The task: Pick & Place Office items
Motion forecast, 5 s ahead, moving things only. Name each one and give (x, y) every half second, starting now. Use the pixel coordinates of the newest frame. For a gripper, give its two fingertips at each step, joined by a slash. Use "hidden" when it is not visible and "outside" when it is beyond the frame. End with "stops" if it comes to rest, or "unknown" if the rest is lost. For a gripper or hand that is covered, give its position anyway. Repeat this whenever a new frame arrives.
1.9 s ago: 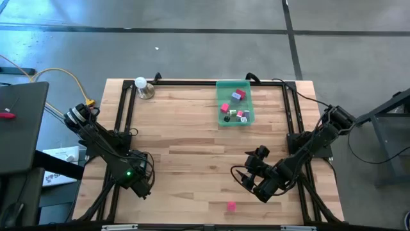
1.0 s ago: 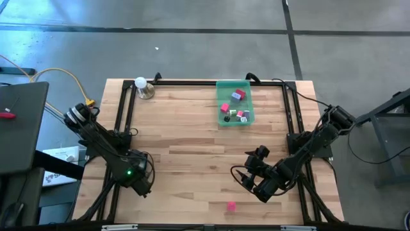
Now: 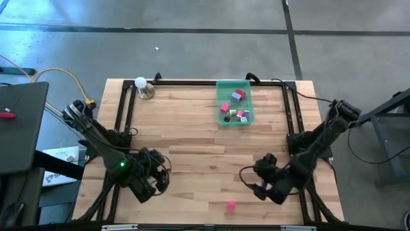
robot's left gripper: (165, 161)/(170, 168) (181, 173)/(185, 182) (186, 179)/(189, 188) (188, 178)/(190, 188) (188, 178)/(190, 188) (191, 174)/(194, 183) stops
robot's right gripper: (247, 183)/(253, 167) (261, 205)/(264, 188) (257, 221)/(256, 201) (249, 216)/(251, 197) (246, 215)/(248, 197) (245, 215)/(246, 196) (244, 215)/(245, 196) (241, 215)/(242, 196) (242, 215)/(242, 196) (235, 211)/(234, 192) (232, 212)/(231, 193)

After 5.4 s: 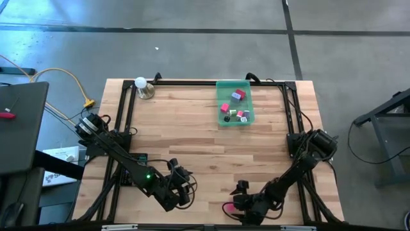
pink cube: (231, 206) (231, 206) (231, 205) (232, 201) (237, 150) hidden hidden (232, 115) stops
robot's left gripper: (193, 173)/(196, 182) (193, 173)/(196, 182) (193, 173)/(196, 182) (193, 173)/(196, 183) (195, 175)/(198, 184) (196, 175)/(199, 185) (195, 177)/(198, 187) (195, 177)/(198, 187) (197, 174)/(199, 184) (207, 181)/(209, 190) (213, 167)/(215, 176)
robot's right gripper: (232, 213)/(230, 195) (231, 211)/(231, 198) (231, 207)/(231, 201) (231, 206)/(230, 200) (236, 157)/(238, 152) (237, 113)/(241, 110) (232, 115)/(237, 112) (230, 122)/(237, 115) (237, 121)/(244, 114) (240, 161)/(241, 151) (232, 171)/(231, 164)

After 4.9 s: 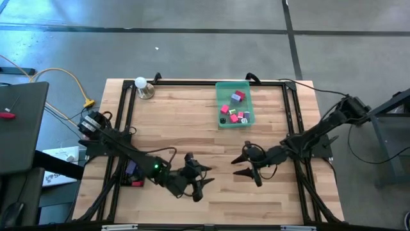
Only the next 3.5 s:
robot's left gripper: (212, 170)/(215, 179) (202, 151)/(202, 151) (188, 155)/(188, 155) (166, 134)/(166, 134) (161, 134)/(161, 134) (153, 133)/(153, 133) (164, 152)/(164, 152) (160, 151)/(160, 151)
robot's right gripper: (233, 173)/(231, 164) (241, 161)/(241, 161) (253, 149)/(253, 149) stops

